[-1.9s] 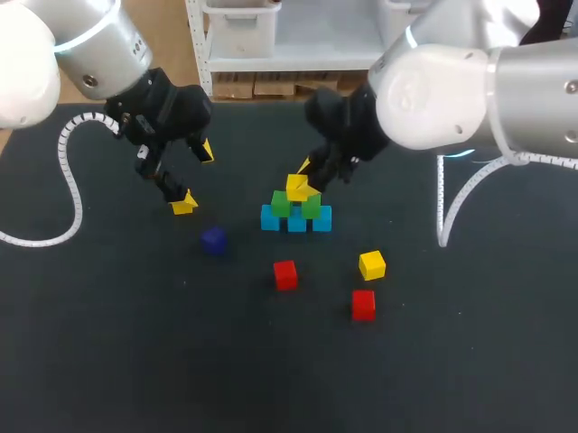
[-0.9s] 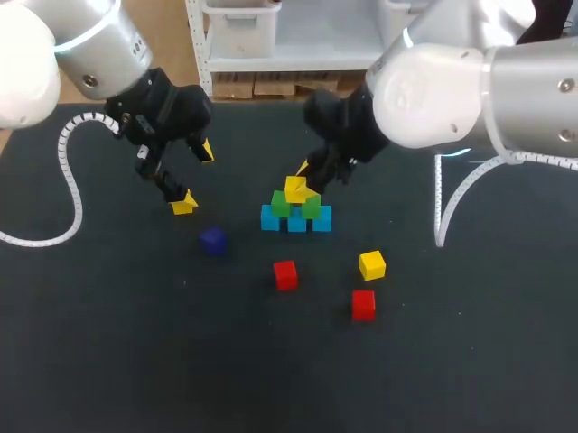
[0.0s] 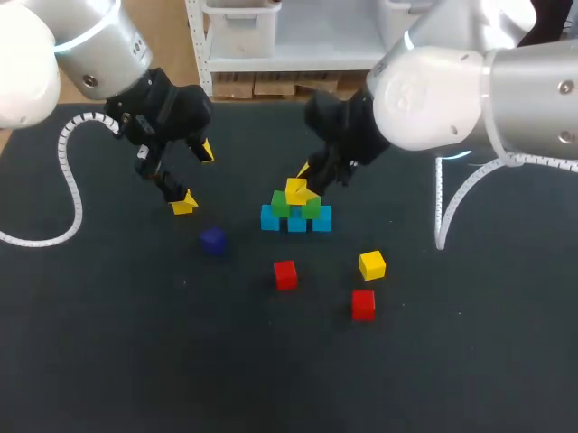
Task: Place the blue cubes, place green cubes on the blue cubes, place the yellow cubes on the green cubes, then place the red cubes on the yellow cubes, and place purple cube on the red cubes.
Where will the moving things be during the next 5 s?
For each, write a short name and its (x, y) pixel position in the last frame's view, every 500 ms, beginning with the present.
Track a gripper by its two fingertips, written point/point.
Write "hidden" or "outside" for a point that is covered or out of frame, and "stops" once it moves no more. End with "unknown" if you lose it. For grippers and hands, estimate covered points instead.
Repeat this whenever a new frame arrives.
robot's right gripper: (301, 195)/(302, 183) (301, 196)/(302, 183) (301, 198)/(302, 181) (300, 196)/(301, 183) (300, 199)/(301, 180) (310, 199)/(314, 162) (363, 212)/(354, 171) (384, 232)/(366, 191) (391, 252)/(371, 210) (391, 269)/(373, 225) (391, 272)/(378, 237)

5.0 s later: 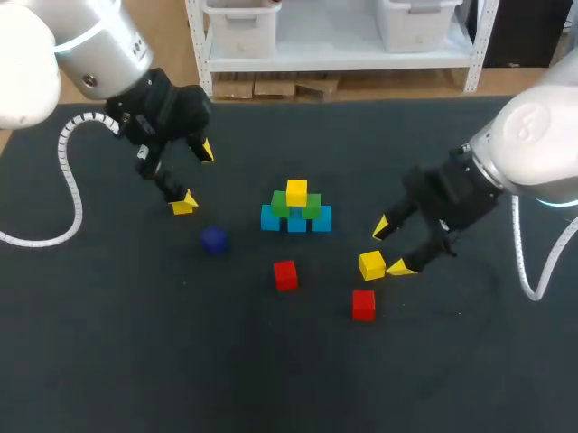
yellow cube: (372, 265) (372, 265) (370, 265) (362, 239) (354, 212) (339, 193) (326, 187) (320, 188) stops
robot's right gripper: (391, 272)/(378, 237) (386, 274)/(375, 247) (379, 269)/(373, 255) (378, 249)/(373, 235) (361, 216)/(360, 202) (345, 197)/(345, 183) (331, 192)/(331, 178) (325, 192)/(325, 178) stops

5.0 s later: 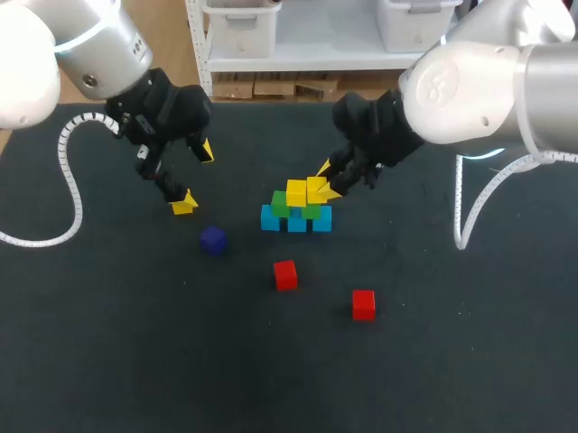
robot's right gripper: (322, 194)/(322, 181) (321, 195)/(321, 182) (321, 196)/(320, 183) (320, 196)/(320, 182) (320, 197)/(320, 181) (318, 205)/(318, 172) (329, 199)/(330, 161) (342, 195)/(342, 183) (335, 190)/(335, 190) (331, 191)/(331, 191) (336, 189)/(336, 188)

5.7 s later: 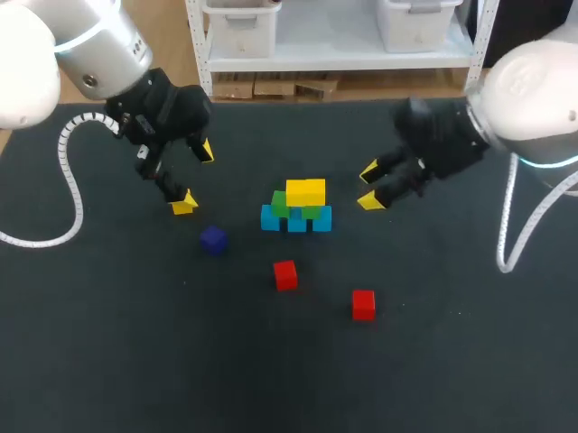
yellow cube: (182, 201) (182, 201) (182, 201) (182, 201) (182, 201) (182, 201) (182, 201) (189, 198) (207, 181) (226, 178) (241, 181)
robot's left gripper: (207, 161)/(192, 203) (207, 161)/(192, 203) (197, 157)/(179, 200) (191, 161)/(181, 201) (178, 167)/(176, 206) (179, 177)/(177, 215) (177, 188)/(176, 211) (185, 190)/(184, 203) (204, 171)/(202, 185) (221, 169)/(218, 184) (238, 170)/(235, 184)
robot's right gripper: (363, 203)/(365, 181) (374, 212)/(374, 175) stops

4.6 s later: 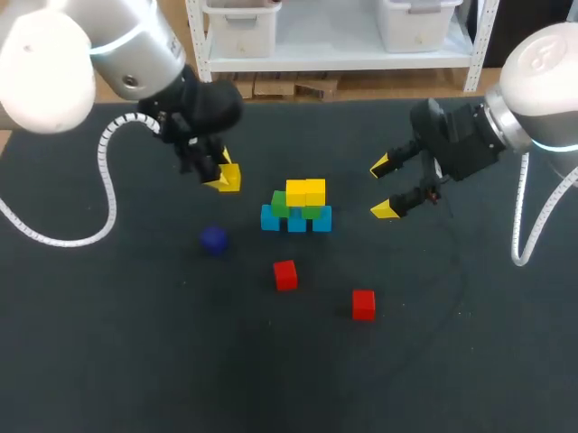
yellow cube: (229, 178) (244, 181) (258, 185) (267, 187) (270, 186) (272, 186) (274, 187) stops
robot's left gripper: (225, 168)/(222, 183) (241, 171)/(239, 186) (255, 176)/(253, 190) (265, 178)/(262, 192) (268, 177)/(265, 190) (270, 178)/(267, 191) (272, 179)/(269, 192) stops

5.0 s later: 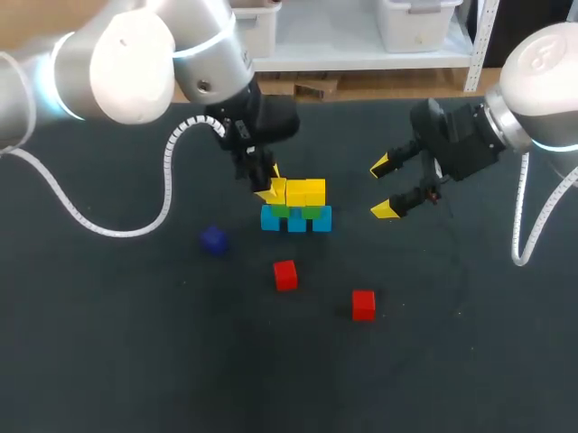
robot's left gripper: (274, 182)/(272, 195) (275, 181)/(272, 196) (276, 168)/(268, 202) (252, 159)/(247, 189) (247, 186)/(247, 188) (257, 190)/(257, 190) (258, 191)/(258, 191) (259, 191)/(259, 192) (261, 192)/(261, 192) (252, 190)/(252, 191) (224, 174)/(220, 198)

